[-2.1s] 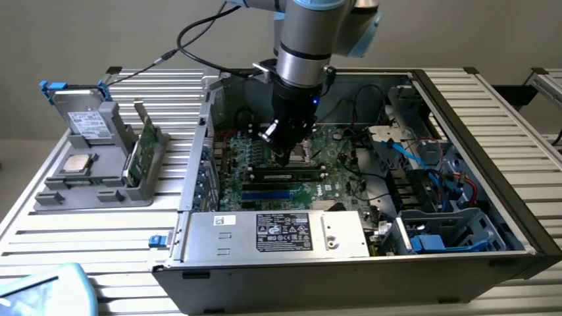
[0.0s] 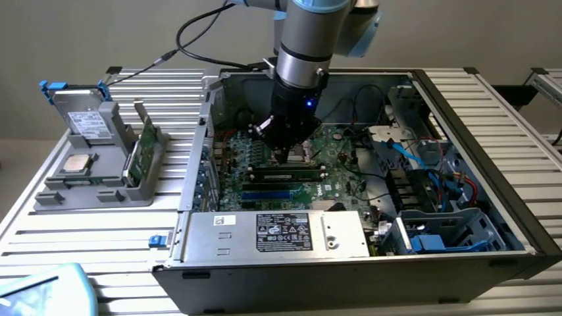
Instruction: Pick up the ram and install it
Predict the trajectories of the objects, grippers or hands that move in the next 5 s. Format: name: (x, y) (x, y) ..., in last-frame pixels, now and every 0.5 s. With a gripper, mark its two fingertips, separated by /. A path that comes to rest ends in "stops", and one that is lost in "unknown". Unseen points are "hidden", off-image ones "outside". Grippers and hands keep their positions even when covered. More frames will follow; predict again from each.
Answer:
gripper: (280, 159)/(280, 159) (280, 158)/(280, 158) (281, 157)/(280, 157) (281, 155)/(281, 155) (283, 155)/(282, 155) (284, 157)/(283, 157) (285, 156)/(284, 156) (286, 155)/(285, 155) (288, 155)/(288, 155) stops

